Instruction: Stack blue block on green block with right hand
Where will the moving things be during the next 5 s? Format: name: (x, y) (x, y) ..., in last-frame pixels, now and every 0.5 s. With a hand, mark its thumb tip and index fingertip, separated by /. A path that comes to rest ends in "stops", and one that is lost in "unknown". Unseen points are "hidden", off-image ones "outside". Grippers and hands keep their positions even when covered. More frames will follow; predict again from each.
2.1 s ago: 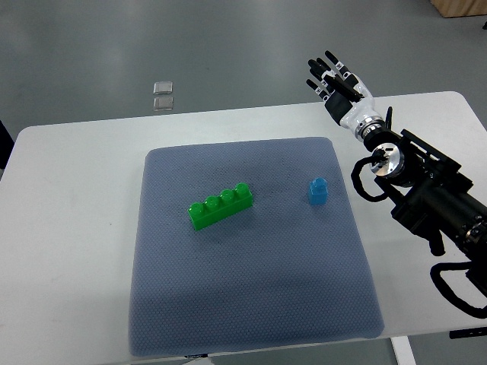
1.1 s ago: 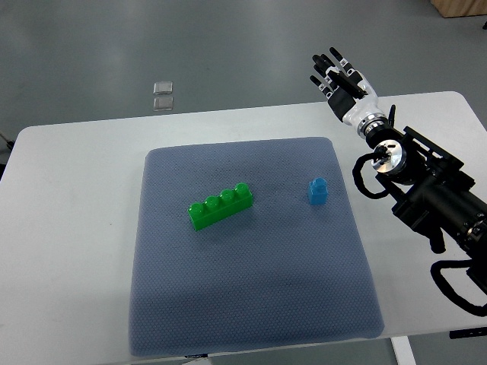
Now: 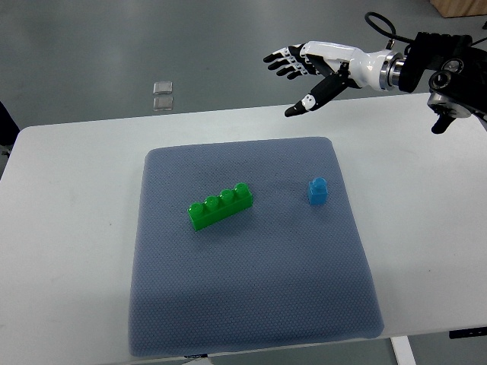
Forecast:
black and white robot hand: (286, 114)/(264, 60) (311, 166)/(280, 123) (323, 200)/(287, 166) (320, 207)/(285, 173) (325, 202)/(293, 167) (323, 201)/(294, 166) (318, 201)/(289, 166) (326, 199)/(295, 165) (325, 199)/(293, 166) (323, 199)/(292, 168) (321, 197)/(293, 172)

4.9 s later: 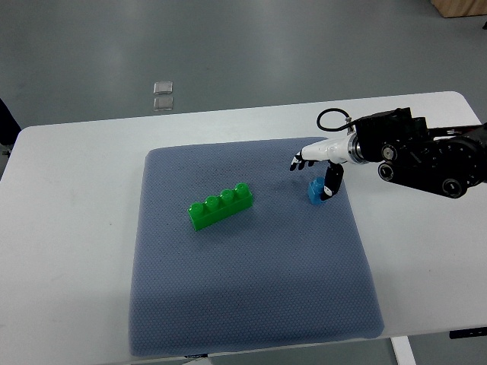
blue block: (317, 191) (317, 187) (316, 183) (317, 180) (301, 170) (262, 152) (237, 177) (233, 187) (226, 192) (224, 195) (223, 197)
black and white robot hand: (322, 198)/(291, 170) (320, 194)/(298, 179) (320, 192)/(304, 183) (317, 189)/(305, 182) (301, 179)/(290, 173) (264, 161)/(250, 155) (239, 186)/(224, 180) (235, 195)/(220, 190) (228, 199)/(213, 195) (226, 202)/(212, 198) (227, 207)/(211, 201)

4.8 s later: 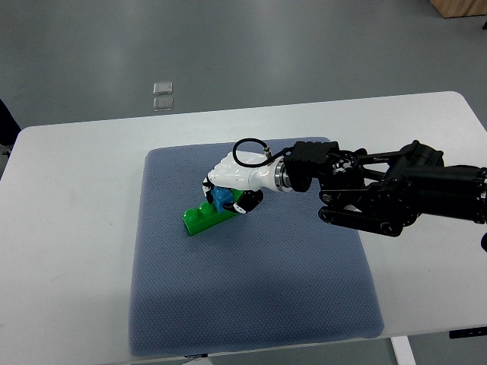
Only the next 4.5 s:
black and white robot hand: (224, 207)/(210, 202) (230, 207)/(212, 199) (234, 210)/(212, 198) (234, 204)/(210, 190) (238, 181)/(214, 165) (243, 154)/(219, 134) (258, 83)/(250, 57) (280, 49)/(288, 30) (299, 47)/(309, 38) (308, 57)/(319, 50)

